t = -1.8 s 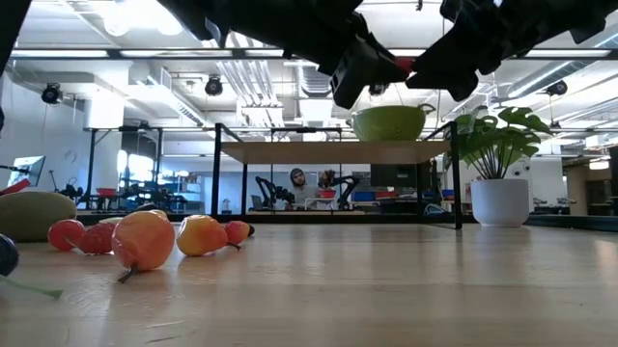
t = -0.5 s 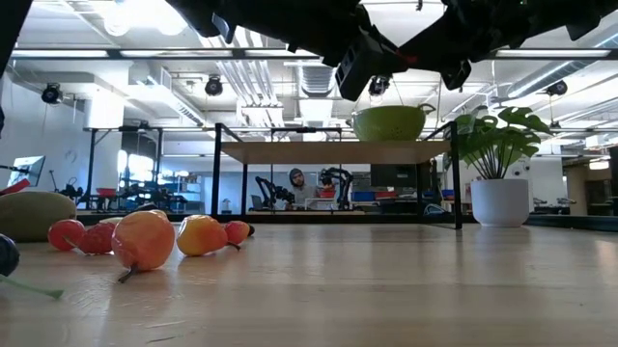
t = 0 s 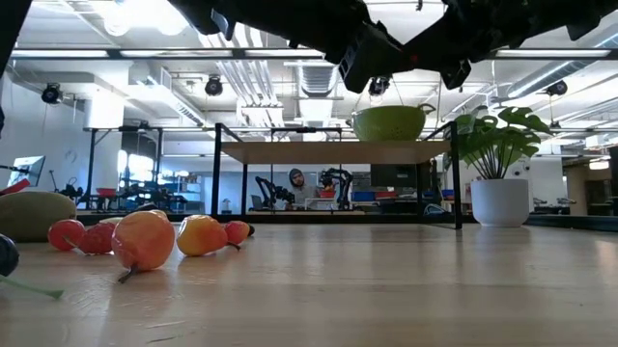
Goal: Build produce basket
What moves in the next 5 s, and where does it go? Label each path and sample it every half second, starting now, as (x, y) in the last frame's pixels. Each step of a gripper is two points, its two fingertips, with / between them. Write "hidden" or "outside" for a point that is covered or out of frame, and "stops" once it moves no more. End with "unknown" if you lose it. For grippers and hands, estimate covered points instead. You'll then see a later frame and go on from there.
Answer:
small red berry: (407, 60) (413, 53) (410, 68) (402, 99) hidden hidden hidden hidden hidden hidden hidden
robot's left gripper: (396, 51)/(407, 67) (359, 68)/(375, 88) (371, 78)/(389, 93) (372, 83)/(389, 97) (371, 85)/(388, 99) (370, 87)/(387, 101) (362, 104)/(374, 122) (314, 116)/(322, 122) (241, 123)/(244, 122) (190, 146)/(192, 138) (160, 197)/(165, 195)
robot's right gripper: (400, 54)/(398, 62) (408, 52)/(408, 57) (405, 69)/(408, 70) (396, 102)/(400, 103) (400, 117)/(403, 117) (399, 113)/(405, 114) (402, 61)/(406, 66) (430, 74)/(428, 80) (430, 106)/(426, 113) stops

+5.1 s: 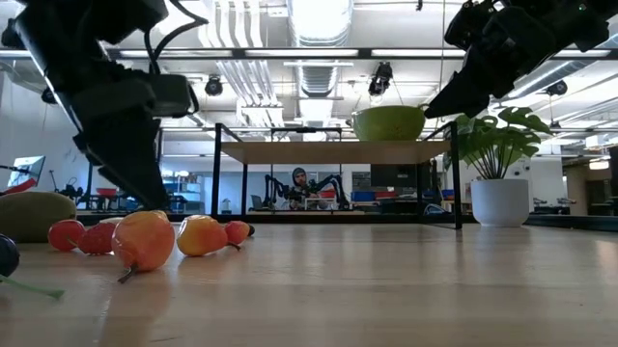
small peach-coloured fruit: (156, 223) (156, 223) (157, 223) (159, 221) (170, 211) (272, 93) (313, 26) (345, 22) (378, 19) (391, 17) (391, 16)
robot's left gripper: (159, 204)/(164, 201) (152, 232)/(155, 240) (153, 235)/(156, 243) (154, 236)/(155, 241) (172, 219)/(175, 220) (283, 97)/(288, 90) (328, 29)/(332, 17) (371, 6)/outside (400, 15)/(408, 6) stops
robot's right gripper: (430, 108)/(426, 115) (430, 108)/(425, 115) (430, 107)/(425, 115) (429, 109)/(426, 113) (428, 109)/(426, 113) (421, 94)/(417, 101) (412, 55)/(403, 67) (394, 41)/(387, 50) (392, 36)/(386, 44) (387, 32)/(384, 37) (385, 36)/(385, 36)

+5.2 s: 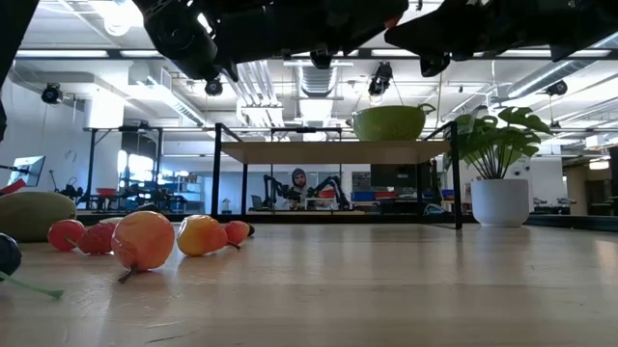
small peach-coloured fruit: (391, 16) (403, 12) (412, 11) (403, 44) (400, 86) (401, 105) (402, 111) hidden hidden hidden hidden
robot's left gripper: (399, 19)/(407, 8) (396, 35)/(412, 17) (396, 40)/(412, 21) (398, 58)/(413, 36) (397, 68)/(413, 45) (397, 71)/(413, 50) (397, 71)/(413, 50) (397, 72)/(413, 50) (397, 78)/(412, 59) (394, 97)/(406, 86) (338, 118)/(341, 109)
robot's right gripper: (385, 37)/(385, 37) (399, 47)/(399, 47) (419, 28)/(419, 28) (410, 56)/(410, 56) (407, 95)/(407, 95) (414, 115)/(414, 115) (413, 117)/(413, 117) (412, 116)/(414, 116) (410, 91)/(413, 92) (412, 46)/(413, 51) (440, 57)/(438, 61)

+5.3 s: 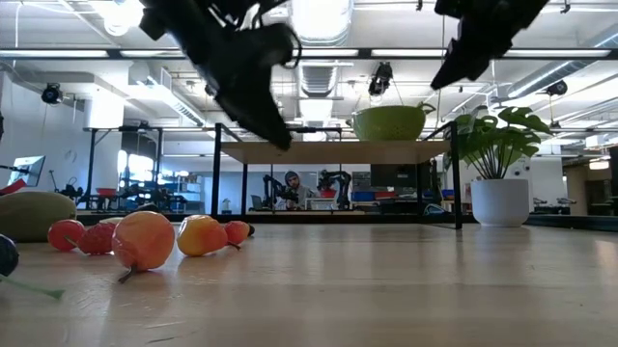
dark blueberry: (249, 230) (249, 230) (249, 230) hidden hidden hidden hidden hidden hidden hidden (389, 233)
robot's left gripper: (282, 146)/(284, 140) (238, 184)/(239, 186) (244, 209)/(253, 209) (243, 228)/(253, 235) (242, 231)/(250, 235) (244, 234)/(247, 235) (257, 229)/(259, 228) (341, 166)/(343, 164) (398, 200)/(401, 200) (397, 216)/(401, 217) (384, 231)/(387, 232)
robot's right gripper: (436, 83)/(434, 87) (419, 121)/(417, 125) (415, 118)/(412, 124) (414, 118)/(412, 121) (414, 119)/(413, 120) (414, 120)/(413, 121) (415, 119)/(413, 122) (421, 126)/(419, 128) (435, 136)/(434, 137) stops

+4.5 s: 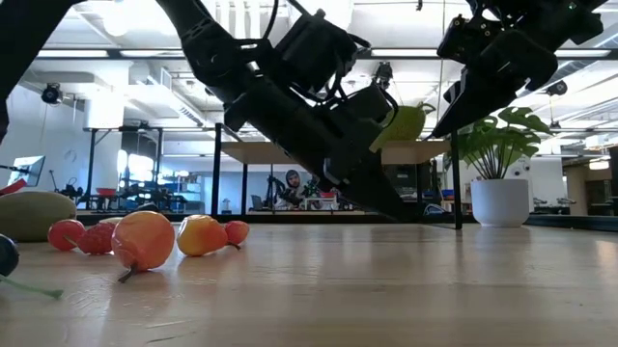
robot's left gripper: (397, 216)/(401, 217) (384, 231)/(387, 232) (377, 222)/(384, 226) (334, 161)/(338, 160) (284, 104)/(288, 97) (249, 94)/(251, 83) stops
robot's right gripper: (436, 134)/(434, 136) (437, 134)/(434, 136) (435, 133)/(433, 134) (421, 105)/(418, 108) (424, 125)/(415, 134) (398, 167)/(390, 174) (388, 219)/(384, 222) (385, 241)/(383, 239) stops

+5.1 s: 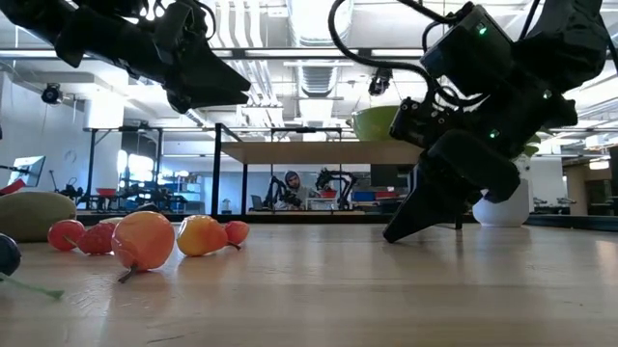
robot's left gripper: (247, 98)/(250, 86) (247, 98)/(250, 86) (247, 98)/(250, 86) (247, 98)/(250, 86) (245, 103)/(247, 92) (245, 103)/(247, 92) (245, 103)/(247, 92) (245, 103)/(247, 92) (245, 103)/(247, 92) (245, 103)/(247, 92) (240, 112)/(243, 99)
robot's right gripper: (385, 238)/(384, 237) (369, 101)/(369, 104) (395, 54)/(396, 57) (400, 64)/(402, 66) (384, 97)/(386, 98) (393, 110)/(396, 111) (394, 111)/(399, 112) (393, 107)/(400, 109) (391, 62)/(394, 66) (405, 23)/(403, 28) (454, 61)/(453, 62)

